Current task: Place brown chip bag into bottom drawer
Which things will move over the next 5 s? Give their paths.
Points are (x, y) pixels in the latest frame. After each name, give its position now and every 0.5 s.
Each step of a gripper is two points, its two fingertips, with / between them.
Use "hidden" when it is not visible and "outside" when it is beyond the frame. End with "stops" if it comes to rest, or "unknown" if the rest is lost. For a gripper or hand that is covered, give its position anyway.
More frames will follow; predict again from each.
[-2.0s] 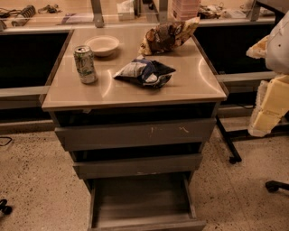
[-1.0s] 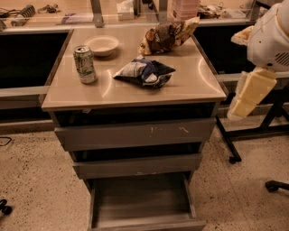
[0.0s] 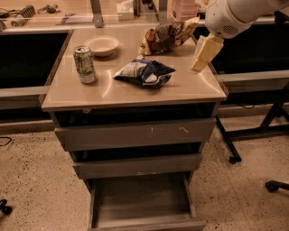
robot gripper: (193, 71)/(196, 1) (191, 67)/(193, 0) (184, 59)/(183, 0) (179, 56)/(175, 1) (180, 56)/(176, 0) (180, 58)/(178, 5) (177, 54)/(176, 10) (177, 42)/(176, 16) (177, 36)/(176, 18) (177, 32)/(176, 22) (178, 30)/(177, 23)

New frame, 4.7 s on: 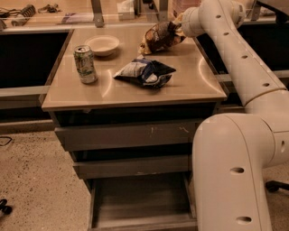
brown chip bag: (166, 34) (167, 34) (172, 29) (177, 20) (181, 7) (192, 5) (205, 11) (201, 12) (203, 14) (202, 15) (195, 19)
robot gripper: (177, 31)/(176, 24) (178, 29)/(178, 23) (181, 19)/(180, 14) (183, 10)/(182, 6) outside outside outside outside outside outside outside

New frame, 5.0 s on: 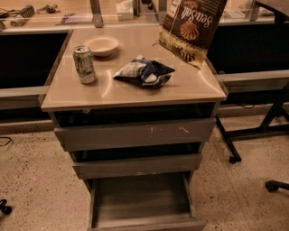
brown chip bag: (195, 19) (196, 47) (201, 81) (204, 107) (203, 108) (206, 145) (203, 162) (198, 167) (189, 172) (180, 177) (176, 180)
robot gripper: outside (213, 12)/(219, 14) (214, 46)/(220, 47) (213, 81)/(219, 79) (209, 84)/(214, 82) (210, 128)/(216, 125) (206, 148)/(212, 146) (200, 154)/(206, 152) (190, 160)/(195, 158) (179, 165)/(185, 164) (176, 169)/(181, 169)

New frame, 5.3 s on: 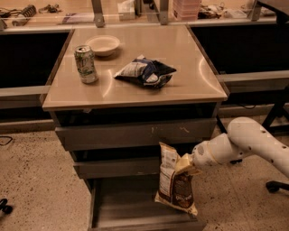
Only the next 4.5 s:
brown chip bag: (175, 181) (174, 193) (172, 197) (172, 197) (172, 195) (169, 195) (167, 196) (165, 198) stops
robot gripper: (175, 171)/(180, 171) (174, 185)/(178, 184) (172, 190)/(176, 189) (172, 191)/(176, 189) (171, 190)/(175, 189) (169, 191)/(173, 192) (168, 194)/(171, 194) (167, 197)/(171, 198) stops

